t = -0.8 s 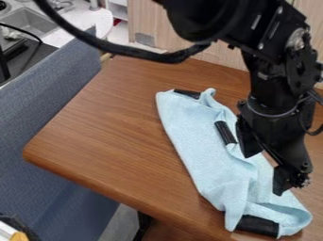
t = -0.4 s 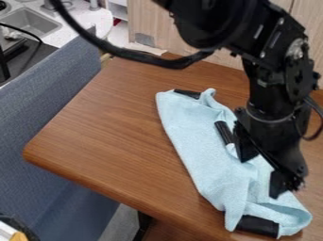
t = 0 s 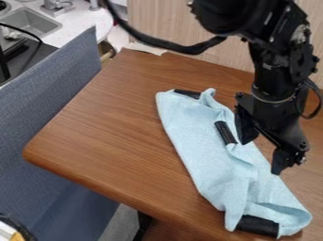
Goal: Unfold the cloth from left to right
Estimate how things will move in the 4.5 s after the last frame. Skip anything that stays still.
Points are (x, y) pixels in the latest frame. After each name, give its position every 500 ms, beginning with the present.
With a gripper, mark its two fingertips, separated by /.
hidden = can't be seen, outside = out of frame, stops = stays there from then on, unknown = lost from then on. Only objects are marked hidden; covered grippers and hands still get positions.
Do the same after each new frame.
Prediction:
light blue cloth: (229, 164) (229, 164) (229, 164) (229, 164) (229, 163) (227, 165) (226, 169) (221, 173) (216, 176) (216, 177)
black robot gripper: (245, 143)/(276, 174) (233, 144)/(263, 170) (221, 146)/(251, 167) (221, 149)/(240, 163) (226, 154)/(232, 158) (222, 139)/(229, 143) (186, 147)/(193, 150) (157, 167)/(164, 171) (143, 181)/(153, 186) (137, 171)/(165, 185)

